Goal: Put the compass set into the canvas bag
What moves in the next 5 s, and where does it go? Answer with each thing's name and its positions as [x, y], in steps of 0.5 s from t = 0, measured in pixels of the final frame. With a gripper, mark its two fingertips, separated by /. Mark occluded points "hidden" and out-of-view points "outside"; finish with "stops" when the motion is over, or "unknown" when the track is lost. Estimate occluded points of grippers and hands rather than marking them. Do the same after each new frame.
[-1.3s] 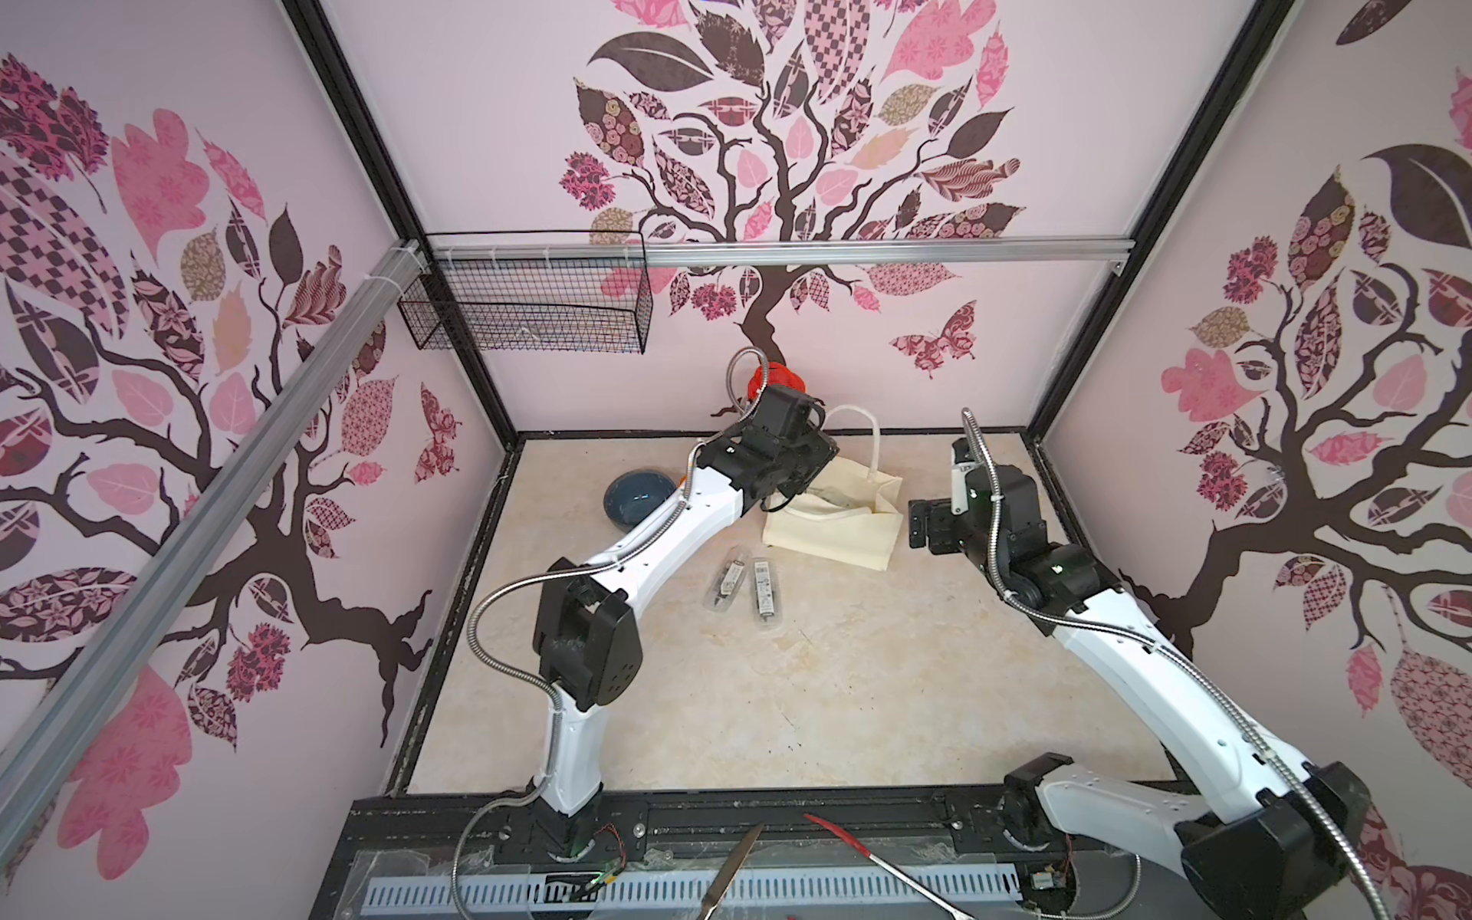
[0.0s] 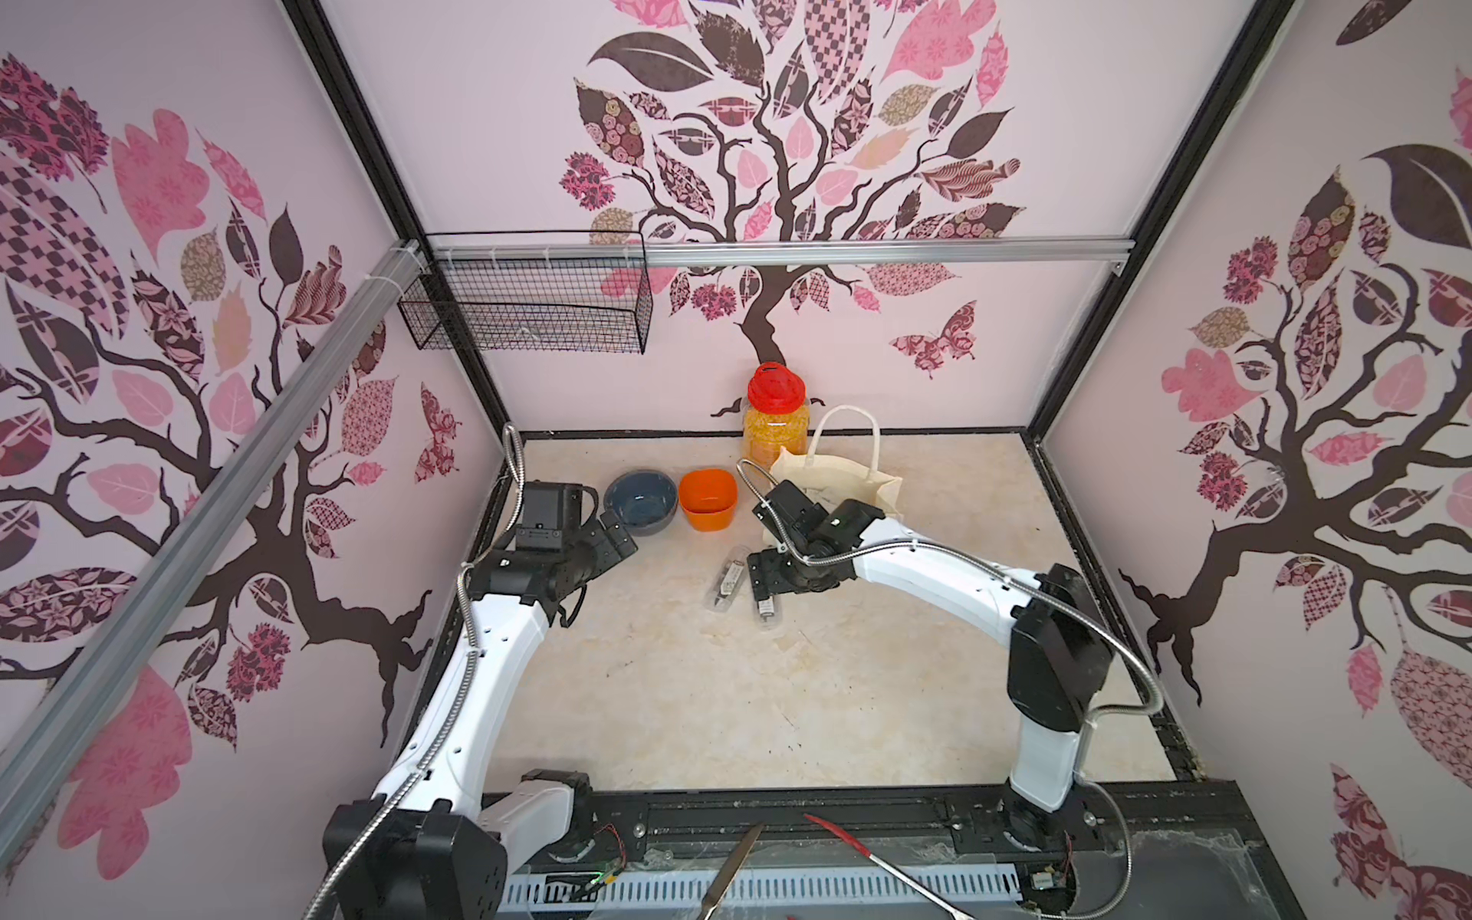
clear plastic compass set case: [764, 589] [764, 590] [765, 590] [766, 591] [770, 597] [775, 586] [766, 481] [796, 423] [803, 439] [805, 467] [805, 468]
robot's left gripper: [572, 567]/[624, 534] [590, 555]/[640, 526] [602, 557]/[650, 528] [608, 563]/[655, 533] [610, 565]/[656, 534] [612, 565]/[657, 533] [619, 563]/[662, 531] [626, 565]/[668, 533] [630, 573]/[672, 540] stops
robot's right gripper: [754, 586]/[802, 579] [742, 606]/[785, 597] [750, 601]/[785, 595] [754, 600]/[782, 594] [756, 601]/[780, 595] [768, 606]/[791, 594] [763, 530]/[784, 511] [801, 446]/[824, 428] [818, 459]/[837, 439] [830, 491]/[845, 470] [827, 489]/[843, 468]

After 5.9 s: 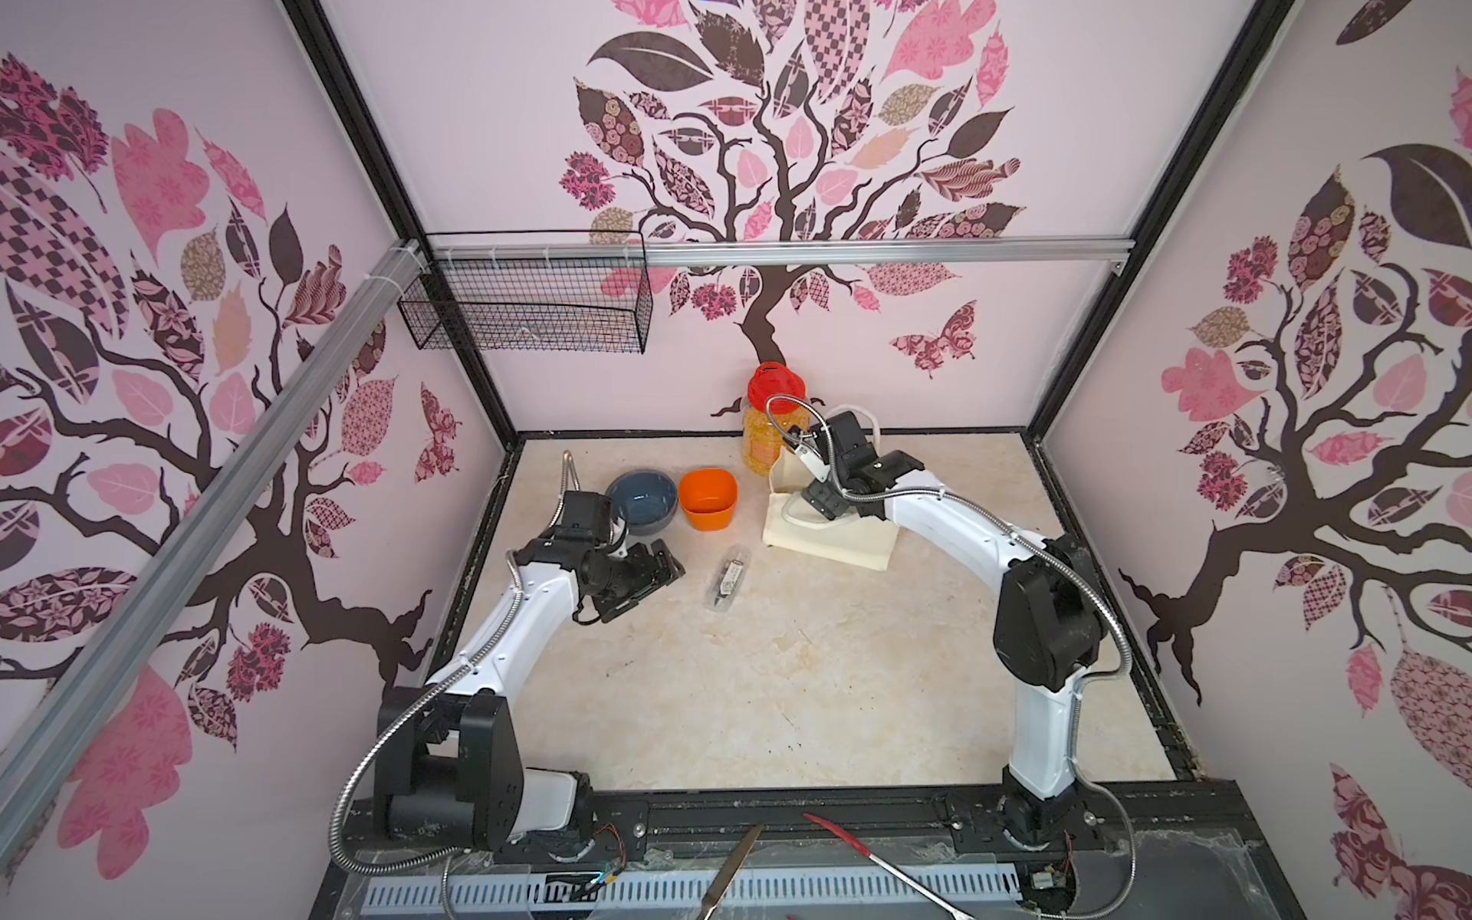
clear plastic compass set case: [729, 582] [729, 582] [729, 582] [729, 582] [729, 582] [729, 582] [729, 561] [742, 492] [791, 474] hidden hidden
robot's left gripper: [639, 600]/[683, 572] [665, 599]/[715, 594] [695, 586]/[738, 594] [707, 581]/[744, 589] [710, 582]/[742, 588] [714, 582]/[737, 587] [715, 570]/[738, 573] [722, 476]/[747, 481] [780, 439]/[797, 459] [809, 431]/[818, 453] [812, 467]/[817, 490]
robot's right gripper: [820, 492]/[850, 457] [834, 440]/[891, 409] [874, 491]/[935, 467] [876, 485]/[939, 463] [876, 487]/[938, 464] [877, 491]/[939, 469] [880, 491]/[943, 469] [894, 481]/[961, 463] [911, 473]/[982, 460] stops

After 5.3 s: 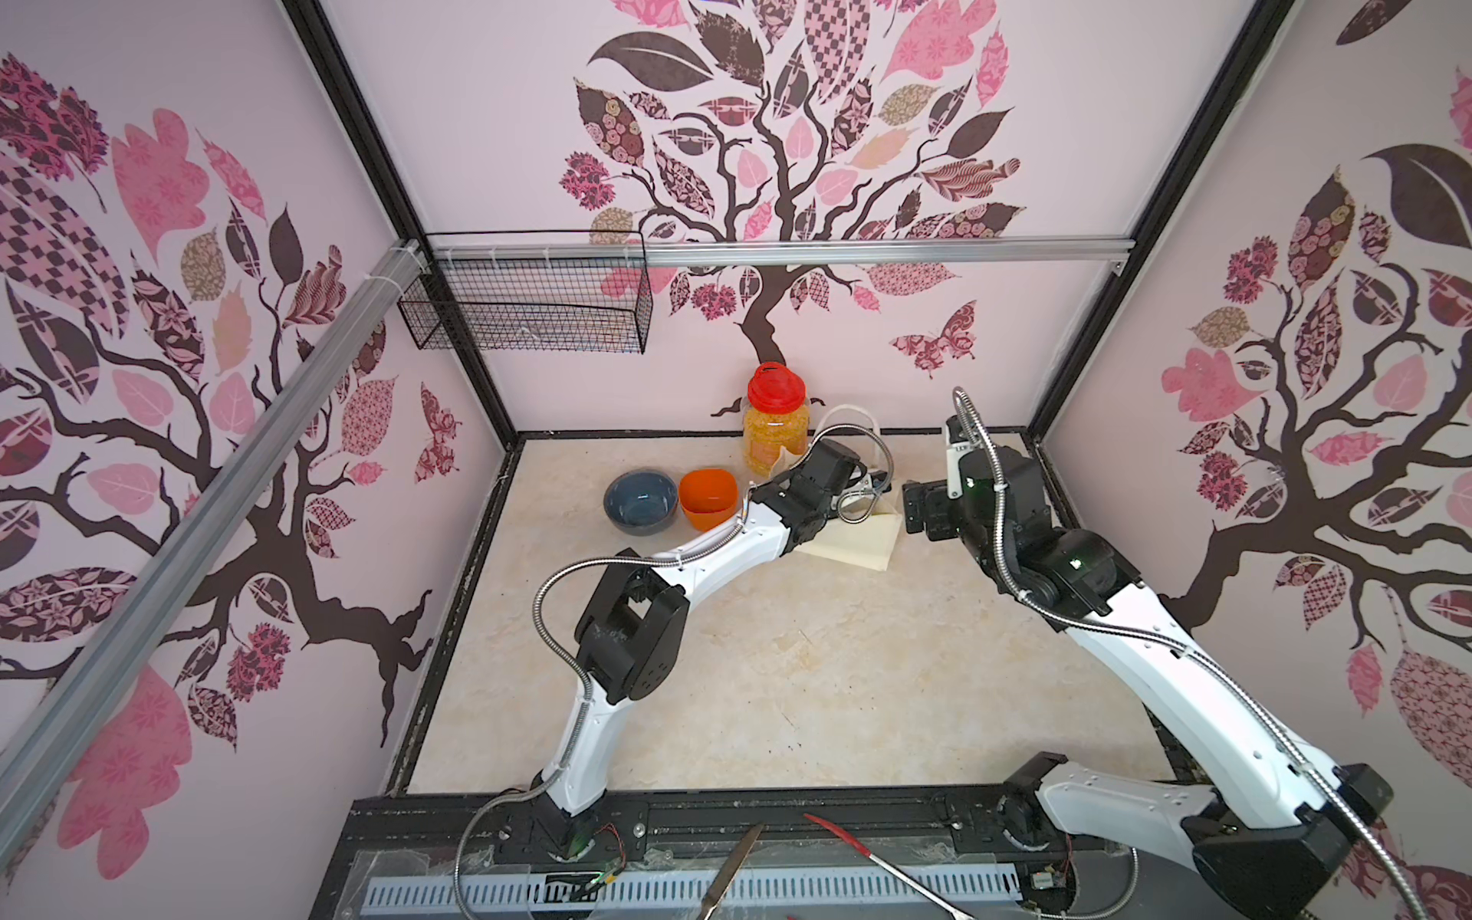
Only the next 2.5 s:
robot's left gripper: [815, 467]/[820, 490] [817, 466]/[823, 495] [815, 461]/[824, 494] [681, 338]/[730, 362] [543, 509]/[605, 503] [548, 576]/[602, 565]
robot's right gripper: [910, 484]/[980, 472] [908, 485]/[977, 474] [905, 486]/[974, 475] [916, 459]/[986, 453] [960, 541]/[1021, 550] [948, 564]/[1002, 573]

